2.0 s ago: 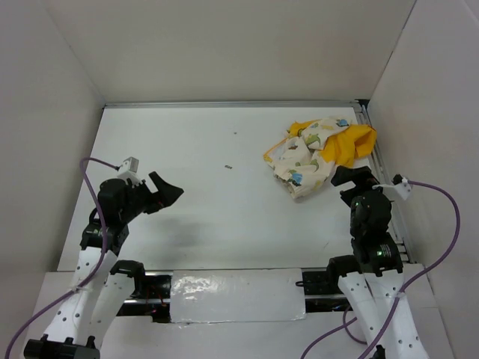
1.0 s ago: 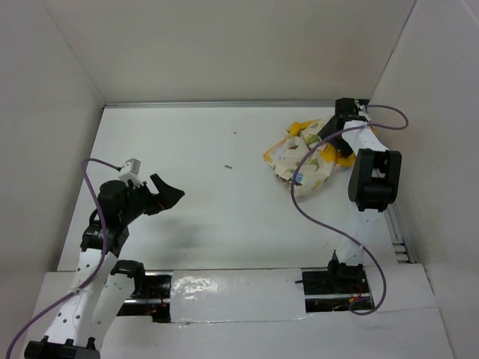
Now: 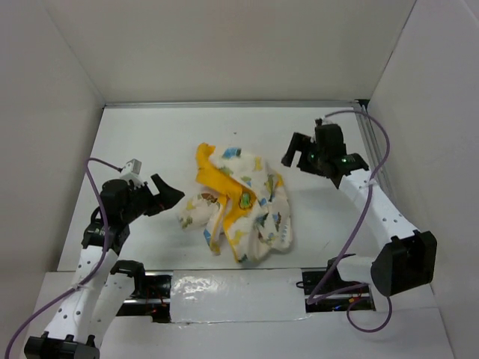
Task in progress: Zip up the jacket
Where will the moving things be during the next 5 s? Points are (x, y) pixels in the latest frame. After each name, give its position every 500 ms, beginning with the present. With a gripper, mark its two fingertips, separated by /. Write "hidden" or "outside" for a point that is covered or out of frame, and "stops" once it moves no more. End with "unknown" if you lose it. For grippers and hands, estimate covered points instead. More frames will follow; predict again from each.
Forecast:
yellow and cream dinosaur-print hooded jacket: (241, 205) (242, 208) (242, 208) (238, 205) (236, 196) (241, 200) (242, 205) (242, 205) (237, 200) (244, 191) (240, 190)
robot's left gripper: (166, 199)/(183, 192) (176, 191)/(193, 182) (196, 167)/(211, 160) (194, 160)/(194, 160) (153, 156)/(153, 156) (157, 152)/(157, 152) (158, 175)/(177, 160) (167, 187)/(185, 175) (167, 187)/(185, 178) (169, 191)/(187, 181) (176, 188)/(194, 179)
robot's right gripper: (282, 160)/(305, 167) (282, 202)/(306, 209) (278, 227)/(301, 236) (292, 210)/(292, 210) (328, 177)/(328, 177) (319, 163)/(319, 163) (279, 179)/(303, 187) (282, 226)/(306, 233) (288, 212)/(288, 212) (252, 81)/(271, 89) (282, 168)/(305, 177)

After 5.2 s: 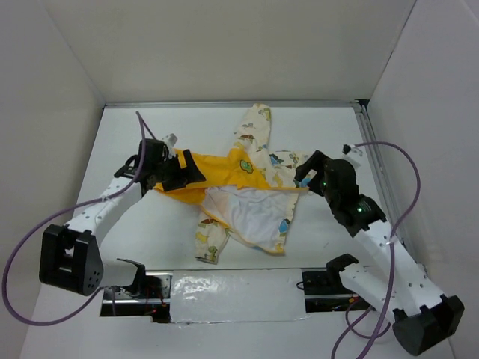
yellow and cream dinosaur-print hooded jacket: (239, 190) (239, 190) (239, 189) (231, 188) (220, 188) (218, 188) (218, 188) (220, 183) (223, 167) (220, 163) (220, 163)
robot's left gripper: (185, 185)/(204, 178) (200, 188)/(221, 183) (205, 167)/(205, 167) (190, 146)/(190, 146) (173, 148)/(175, 146) (171, 174)/(190, 162) (177, 222)/(197, 210) (192, 210)/(192, 210) (196, 171)/(196, 171) (187, 159)/(205, 147) (184, 157)/(204, 147)
robot's right gripper: (298, 168)/(319, 181) (311, 183)/(330, 199) (305, 180)/(308, 182) (300, 176)/(300, 176) (272, 178)/(274, 178) (254, 187)/(278, 188) (254, 250)/(279, 245) (266, 244)/(266, 244) (271, 197)/(272, 197) (280, 184)/(281, 184) (267, 170)/(289, 176)

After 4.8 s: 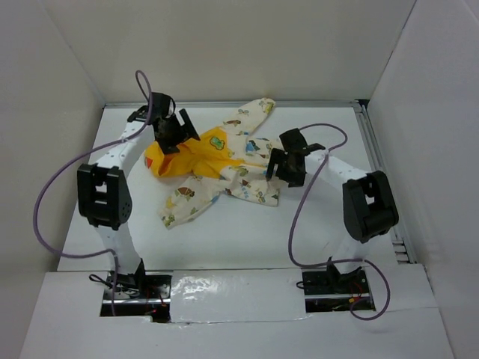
yellow and cream dinosaur-print hooded jacket: (220, 163) (219, 162) (222, 154) (234, 165) (241, 175) (242, 177) (244, 177) (244, 177) (244, 177) (244, 179) (242, 182)
robot's left gripper: (180, 151)/(199, 139) (201, 185)/(221, 178) (198, 182)/(216, 172) (193, 149)/(212, 143) (181, 176)/(202, 168) (181, 199)/(200, 191) (206, 209)/(224, 205) (228, 221)/(248, 222) (238, 226)/(245, 227) (237, 223)/(237, 223) (233, 213)/(233, 213)
robot's right gripper: (268, 180)/(288, 185) (261, 154)/(284, 159) (251, 157)/(271, 162) (241, 203)/(263, 207) (242, 216)/(265, 217) (245, 222)/(257, 221) (258, 217)/(258, 217) (259, 223)/(259, 223) (261, 224)/(261, 224) (252, 221)/(252, 221) (248, 209)/(248, 209)

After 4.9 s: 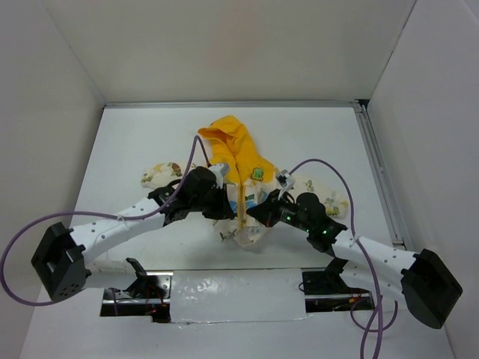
robot's left gripper: (234, 215)/(234, 215) (226, 220)/(231, 220) (221, 225)/(242, 229) (224, 231)/(224, 231) (232, 218)/(232, 218) (237, 195)/(237, 195) (232, 189)/(232, 189) (232, 195)/(232, 195) stops
robot's right gripper: (247, 210)/(247, 210) (249, 213)/(249, 213) (249, 214)/(249, 214) (253, 214)/(253, 214) (245, 218)/(245, 218) (246, 200)/(246, 200) (246, 197)/(246, 197) (245, 199)/(245, 199) (244, 199)/(244, 199) (244, 195)/(244, 195) (243, 191)/(243, 191)

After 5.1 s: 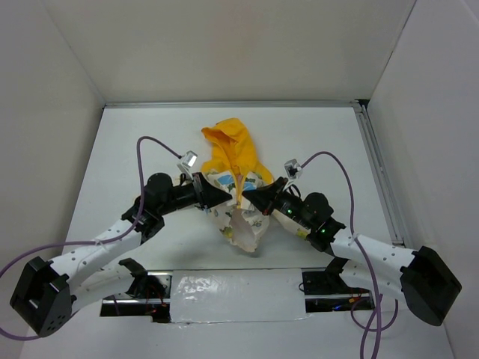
yellow and cream dinosaur-print hooded jacket: (242, 185) (241, 186) (240, 190) (239, 193) (234, 194) (234, 163) (235, 166) (235, 166) (236, 166) (236, 171) (236, 177)
robot's left gripper: (231, 195)/(231, 195) (232, 198)/(232, 198) (232, 202)/(232, 202) (225, 205)/(225, 205) (223, 230)/(223, 230) (228, 194)/(228, 194) (229, 212)/(229, 212) (230, 213)/(230, 213) (231, 201)/(231, 201) (233, 188)/(233, 188) (235, 184)/(235, 184)
robot's right gripper: (243, 191)/(243, 191) (241, 192)/(241, 192) (234, 201)/(234, 201) (243, 193)/(243, 193) (253, 219)/(253, 219) (255, 184)/(257, 184) (247, 210)/(263, 208) (258, 211)/(259, 211) (255, 198)/(255, 198) (249, 184)/(249, 184) (249, 189)/(249, 189)

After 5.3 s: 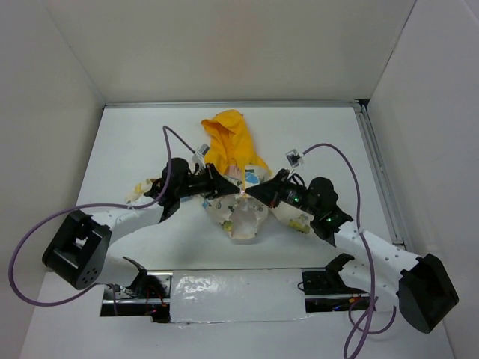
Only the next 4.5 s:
yellow and cream dinosaur-print hooded jacket: (237, 181) (236, 182) (233, 185) (230, 189) (231, 193) (232, 194) (233, 194) (235, 195) stops
robot's left gripper: (240, 189)/(240, 189) (239, 186)/(239, 186) (243, 182)/(243, 182) (233, 181)/(233, 181) (237, 185)/(237, 185) (245, 194)/(245, 194) (252, 196)/(252, 196) (238, 184)/(238, 184) (242, 161)/(242, 161) (241, 165)/(241, 165)
robot's right gripper: (246, 189)/(246, 189) (249, 188)/(249, 188) (246, 191)/(246, 191) (254, 184)/(254, 184) (253, 192)/(253, 192) (252, 184)/(252, 184) (248, 174)/(248, 174) (268, 164)/(268, 164) (256, 170)/(256, 170) (254, 172)/(254, 172)

